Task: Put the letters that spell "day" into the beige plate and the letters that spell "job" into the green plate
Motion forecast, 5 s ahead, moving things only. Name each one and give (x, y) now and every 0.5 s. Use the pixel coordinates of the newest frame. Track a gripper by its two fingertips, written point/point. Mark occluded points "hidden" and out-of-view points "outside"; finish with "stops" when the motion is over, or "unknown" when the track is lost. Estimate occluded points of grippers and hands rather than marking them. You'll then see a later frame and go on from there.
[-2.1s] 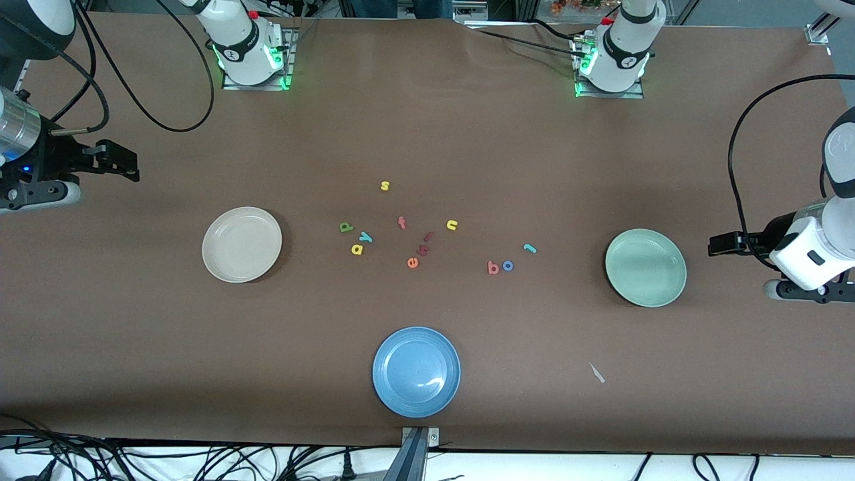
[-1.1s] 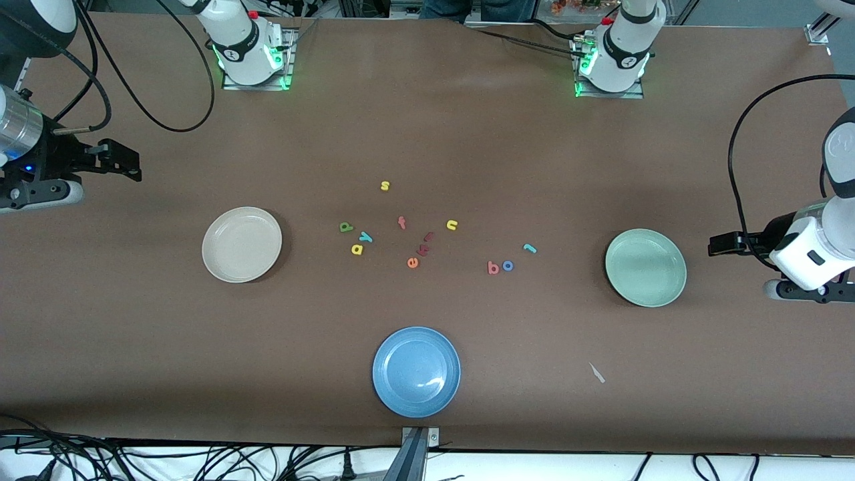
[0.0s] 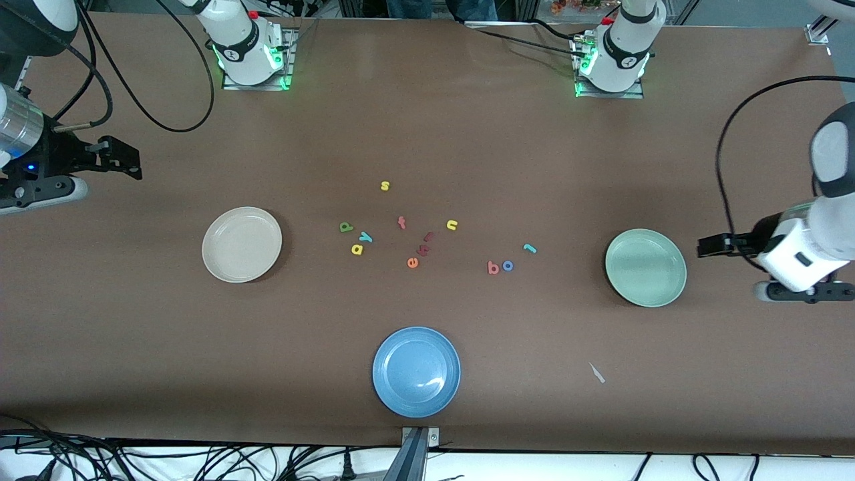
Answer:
robot's left gripper: (696, 252)/(743, 252) (615, 289)/(655, 275) (555, 298)/(584, 277) (528, 284)/(555, 264) (519, 263)/(545, 246) (518, 254)/(543, 238) (515, 252)/(540, 237) (516, 251)/(539, 237) (519, 253)/(540, 241) (528, 252)/(530, 251) (573, 265)/(575, 263)
robot's right gripper: (84, 186)/(138, 175) (84, 185)/(139, 175) (87, 185)/(141, 175) (111, 190)/(162, 178) (178, 213)/(226, 202) (252, 241)/(296, 232) (291, 256)/(331, 249) (311, 249)/(349, 243) (326, 246)/(363, 241) (325, 238)/(358, 233) (322, 231)/(355, 226)

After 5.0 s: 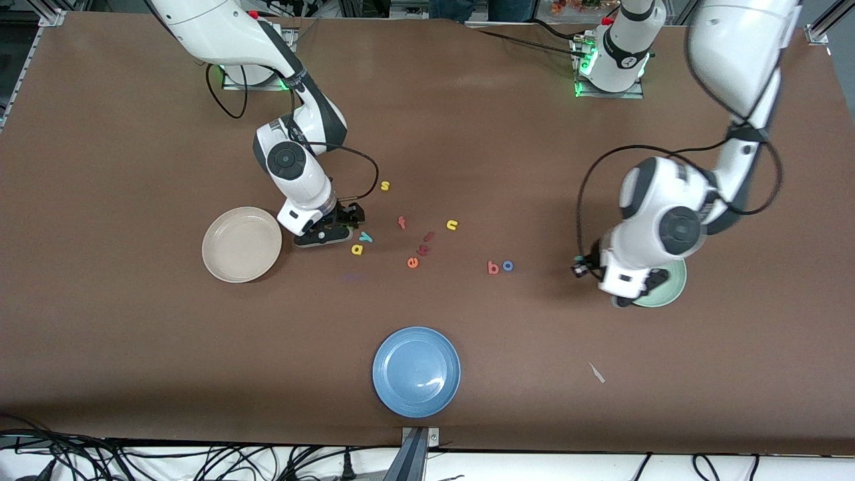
robot's left gripper: (580, 264)/(582, 263) (645, 266)/(647, 264) (624, 273)/(647, 265) (554, 269)/(586, 251) (508, 275)/(534, 254) (505, 274)/(527, 257) (499, 269)/(521, 253) (501, 269)/(521, 254) (502, 267)/(517, 256) (507, 266)/(514, 261) (597, 274)/(606, 268)
robot's right gripper: (322, 231)/(355, 226) (323, 230)/(355, 225) (327, 231)/(359, 225) (330, 231)/(358, 226) (337, 231)/(355, 228) (339, 231)/(353, 228) (305, 240)/(319, 236) (229, 244)/(243, 239) (212, 242)/(238, 232) (245, 239)/(272, 231) (310, 250)/(338, 245)

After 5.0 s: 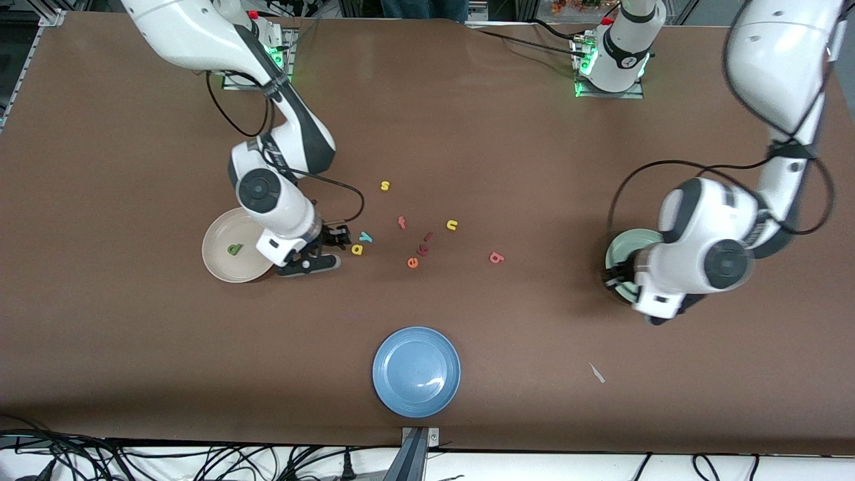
yellow letter a: (357, 249) hidden hidden hidden hidden hidden (254, 238) stops
red letter b: (496, 258) (496, 258) (496, 258) (496, 258) hidden hidden hidden hidden hidden (636, 254) (636, 254)
robot's left gripper: (606, 272)/(615, 267) (663, 261)/(672, 257) (640, 271)/(666, 261) (543, 265)/(575, 246) (492, 269)/(516, 246) (491, 266)/(506, 250) (491, 259)/(497, 252) (554, 271)/(562, 264) (645, 250)/(655, 246) (639, 253)/(658, 247) (677, 261)/(718, 252)
robot's right gripper: (314, 251)/(341, 247) (335, 255)/(362, 256) (348, 254)/(373, 256) (353, 255)/(369, 256) (355, 255)/(366, 256) (289, 253)/(301, 252) (238, 237)/(251, 235) (244, 237)/(276, 232) (322, 231)/(353, 231) (348, 238)/(377, 238) (350, 240)/(377, 241)

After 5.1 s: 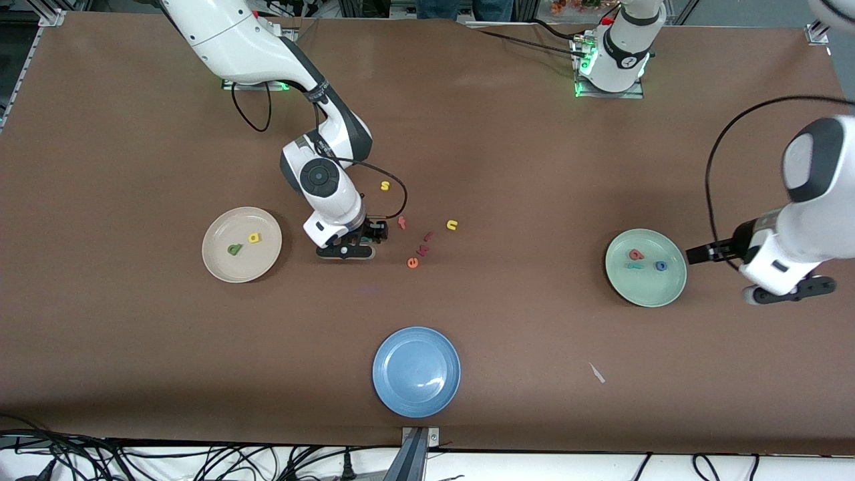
robot's left gripper: (689, 258)/(733, 250) (722, 240)/(774, 237) (719, 237)/(771, 235) (711, 225)/(764, 224) (714, 234)/(767, 233) (718, 233)/(771, 233) (717, 233)/(771, 233) (721, 234)/(775, 233) stops
robot's right gripper: (351, 240)/(378, 240) (355, 240)/(379, 240) (361, 241)/(375, 241) (351, 244)/(364, 244) (266, 250)/(280, 246) (236, 235)/(250, 231) (241, 231)/(255, 228) (242, 229)/(260, 226) (237, 229)/(265, 225) (212, 230)/(251, 225) (161, 203)/(209, 196)

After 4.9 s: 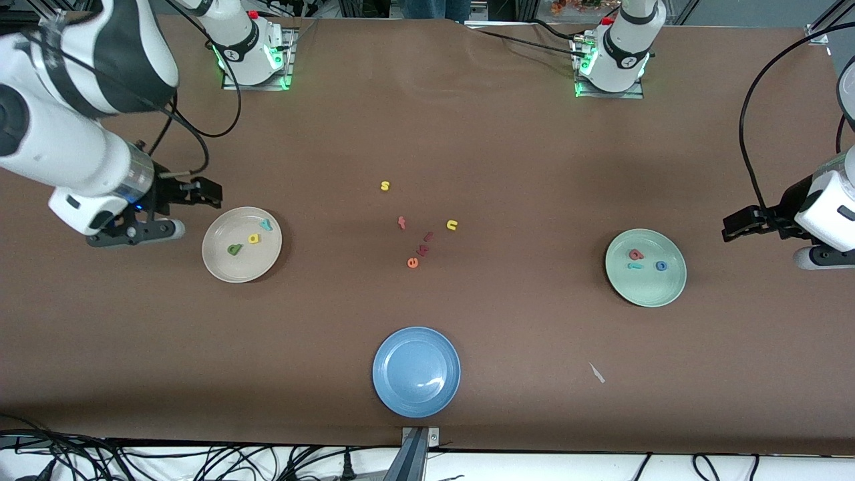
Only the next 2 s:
robot's right gripper: (171, 211)/(217, 205) (122, 190)/(173, 184) stops

